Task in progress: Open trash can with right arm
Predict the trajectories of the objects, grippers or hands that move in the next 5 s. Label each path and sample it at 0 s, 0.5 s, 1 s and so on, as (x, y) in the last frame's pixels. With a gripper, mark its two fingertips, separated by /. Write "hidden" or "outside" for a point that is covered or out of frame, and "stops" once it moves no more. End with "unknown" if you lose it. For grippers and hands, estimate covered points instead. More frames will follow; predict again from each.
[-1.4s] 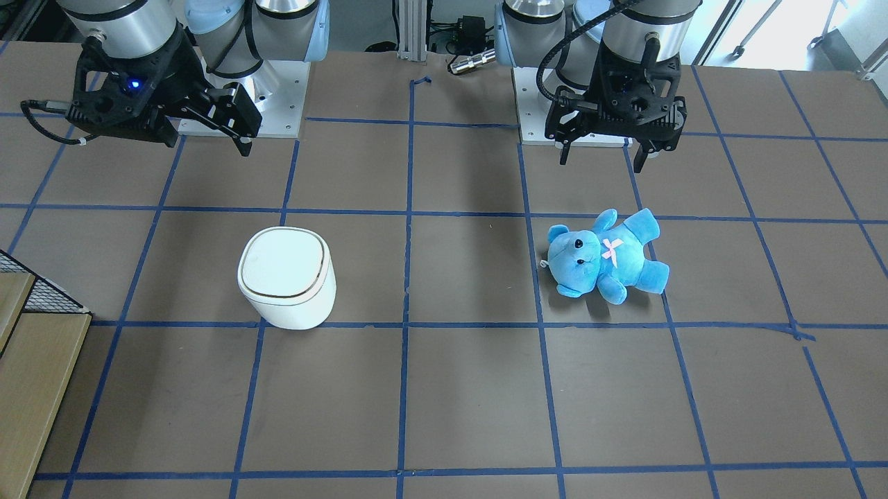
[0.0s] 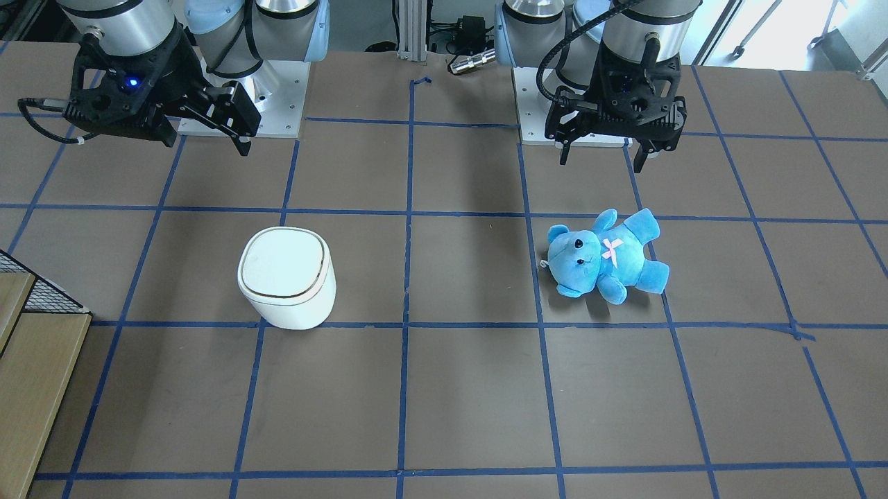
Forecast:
robot's right gripper: (245, 151)/(176, 142) (245, 151)/(178, 142) (246, 151)/(178, 142) (245, 152)/(178, 144) (243, 154)/(182, 146) (222, 159)/(207, 157) (223, 167)/(223, 167) (232, 208)/(231, 208) (245, 242)/(245, 242) (253, 250)/(252, 250) (255, 255)/(254, 255)

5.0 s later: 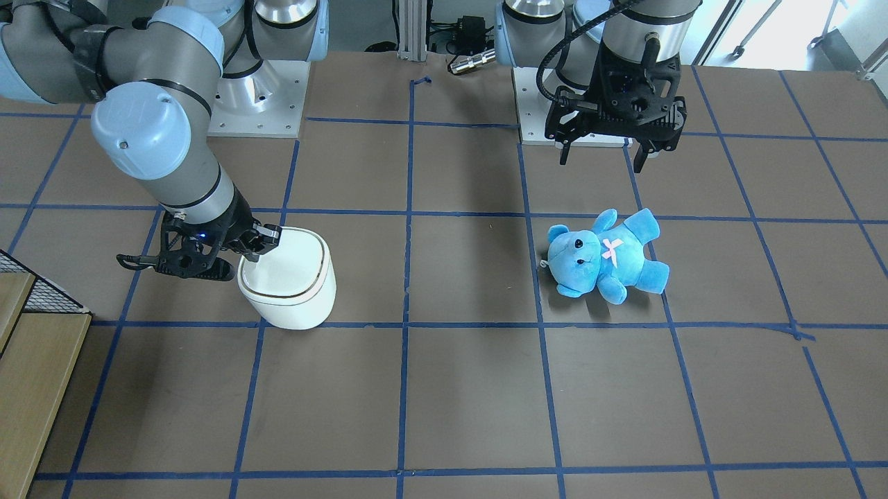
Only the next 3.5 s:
robot's right gripper: (255, 255)/(254, 255) (256, 257)/(256, 256) (258, 259)/(258, 259) (250, 257)/(250, 257) (247, 245)/(225, 242) (248, 196)/(184, 189) (245, 168)/(177, 160) (245, 165)/(178, 157)

